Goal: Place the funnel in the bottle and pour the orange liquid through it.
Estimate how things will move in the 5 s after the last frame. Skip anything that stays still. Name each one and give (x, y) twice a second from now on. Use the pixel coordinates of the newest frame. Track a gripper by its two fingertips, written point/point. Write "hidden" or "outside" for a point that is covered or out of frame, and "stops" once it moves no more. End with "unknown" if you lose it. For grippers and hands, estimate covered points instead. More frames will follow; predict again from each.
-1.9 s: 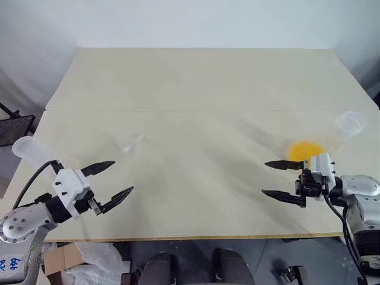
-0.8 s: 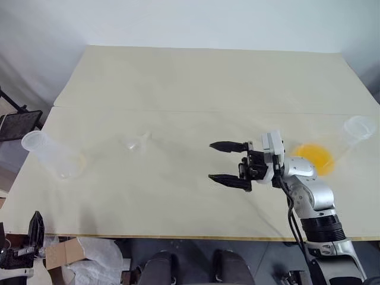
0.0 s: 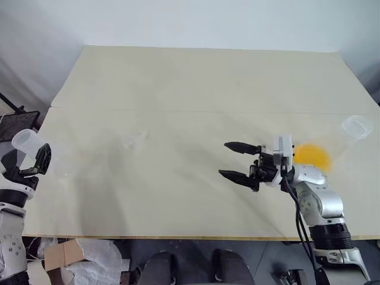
small translucent plastic flask: (47, 154) (50, 152) (110, 146) (170, 141) (203, 136) (204, 136) stops
clear funnel: (133, 142) (133, 142) hidden hidden hidden hidden (140, 141) (140, 141) (140, 141) (143, 133) (153, 99)
large clear plastic bottle: (331, 144) (331, 144) (333, 144) (335, 145) (336, 145) (336, 145) (336, 146) stops
left gripper: (15, 149)/(47, 143) (26, 145)/(53, 139) (96, 136)/(116, 140) (165, 126)/(179, 140) (190, 124)/(203, 147) (123, 142)/(143, 162) (70, 169)/(98, 183) (90, 164)/(114, 173) (122, 148)/(138, 154) (141, 132)/(149, 136) (149, 104)/(152, 107)
right gripper: (224, 144)/(218, 171) (224, 144)/(217, 170) (246, 147)/(234, 170) (268, 150)/(251, 171) (275, 151)/(257, 173) (244, 155)/(236, 182) (220, 157)/(220, 189) (221, 157)/(220, 187) (225, 156)/(220, 185) (230, 155)/(224, 183) (249, 149)/(237, 174)

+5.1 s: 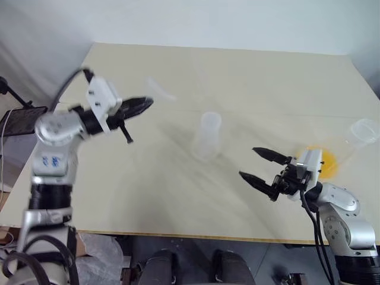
clear funnel: (156, 93) (184, 98) (194, 105) (186, 118) (158, 133) (123, 136) (111, 126) (109, 126) (109, 144) (114, 149) (113, 149)
large clear plastic bottle: (339, 148) (335, 145) (335, 145) (334, 145) (331, 143) stops
left gripper: (150, 98)/(153, 102) (176, 100)/(178, 105) (188, 108)/(189, 114) (196, 107)/(196, 126) (186, 106)/(190, 134) (148, 124)/(160, 150) (70, 164)/(98, 172) (56, 159)/(87, 164) (83, 140)/(106, 147) (92, 141)/(114, 148) (108, 143)/(112, 144)
right gripper: (252, 148)/(239, 172) (278, 146)/(258, 162) (277, 149)/(257, 164) (276, 149)/(256, 164) (276, 149)/(255, 163) (267, 148)/(248, 166) (233, 142)/(223, 168) (223, 147)/(216, 173) (225, 149)/(215, 174) stops

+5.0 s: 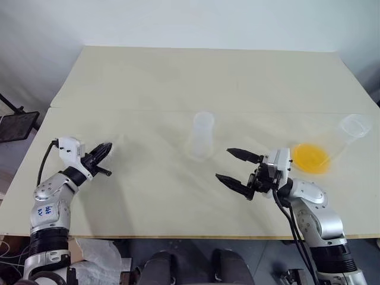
clear funnel: (113, 149) (119, 126) (170, 112) (185, 117) (188, 108) (195, 113) (203, 109) (198, 113) (205, 113) stops
large clear plastic bottle: (330, 143) (332, 144) (330, 142) (330, 142) (329, 141) (330, 141) (330, 141) (323, 139) (332, 143) (328, 141) (329, 141)
left gripper: (108, 143)/(112, 144) (118, 121)/(122, 123) (165, 101)/(169, 107) (181, 106)/(184, 112) (184, 97)/(188, 104) (192, 104)/(197, 111) (201, 88)/(206, 105) (143, 105)/(153, 131) (144, 131)/(156, 158) (156, 134)/(167, 162) (155, 130)/(169, 157)
right gripper: (227, 150)/(216, 175) (251, 141)/(235, 166) (271, 138)/(249, 158) (270, 145)/(247, 164) (270, 148)/(247, 165) (271, 145)/(247, 163) (270, 146)/(245, 164) (266, 133)/(242, 151) (323, 148)/(293, 159) (374, 160)/(339, 158) (357, 135)/(325, 134)

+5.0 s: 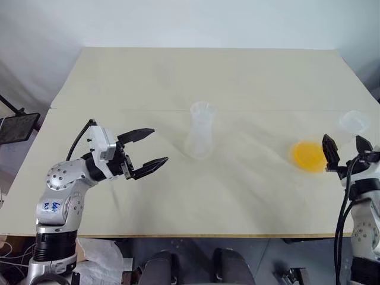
large clear plastic bottle: (329, 141) (329, 141) (323, 140) (265, 110) (253, 87) (252, 78) (249, 73) (247, 67) (246, 68) (246, 69) (244, 67)
left gripper: (155, 130)/(169, 157) (155, 129)/(169, 157) (154, 129)/(169, 157) (151, 123)/(168, 147) (154, 122)/(172, 145) (157, 122)/(175, 146) (161, 122)/(179, 146) (165, 123)/(183, 147) stops
right gripper: (357, 135)/(325, 134) (356, 123)/(324, 119) (351, 119)/(318, 116) (284, 85)/(247, 96) (240, 64)/(225, 95) (231, 60)/(223, 95) (222, 61)/(220, 94) (213, 62)/(217, 94) (212, 66)/(217, 95) (211, 69)/(217, 98) (208, 69)/(216, 97)

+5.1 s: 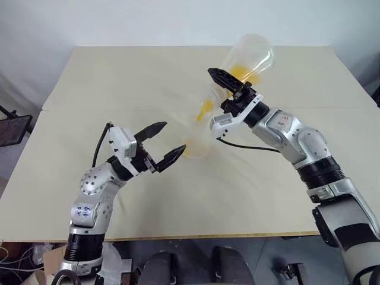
large clear plastic bottle: (243, 66) (244, 64) (245, 62) (248, 60) (246, 59) (246, 56) (246, 55) (246, 55) (242, 57) (240, 59) (248, 69)
left gripper: (167, 122)/(186, 145) (168, 122)/(188, 145) (169, 123)/(189, 145) (168, 124)/(188, 146) (165, 127)/(185, 149) (153, 131)/(174, 153) (149, 132)/(170, 154) (149, 132)/(170, 153) (151, 132)/(172, 154) (151, 132)/(173, 153) (153, 130)/(174, 152)
right gripper: (208, 69)/(216, 97) (208, 67)/(216, 95) (209, 66)/(217, 94) (211, 65)/(219, 93) (208, 66)/(216, 92) (208, 62)/(213, 85) (208, 62)/(212, 85) (208, 62)/(212, 85) (205, 66)/(210, 87) (206, 61)/(210, 88) (238, 54)/(223, 78)

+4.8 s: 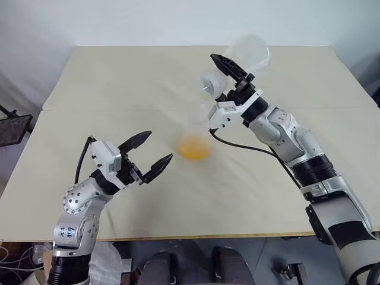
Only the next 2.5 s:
large clear plastic bottle: (239, 64) (262, 77) (301, 122) (326, 138) (333, 135) (340, 134)
left gripper: (151, 131)/(173, 153) (156, 128)/(176, 151) (167, 126)/(184, 151) (173, 126)/(189, 150) (173, 127)/(189, 151) (170, 128)/(186, 152)
right gripper: (211, 55)/(211, 91) (279, 52)/(241, 60) (327, 99)/(291, 101) (358, 117)/(323, 115) (369, 111)/(332, 109) (379, 100)/(345, 102)

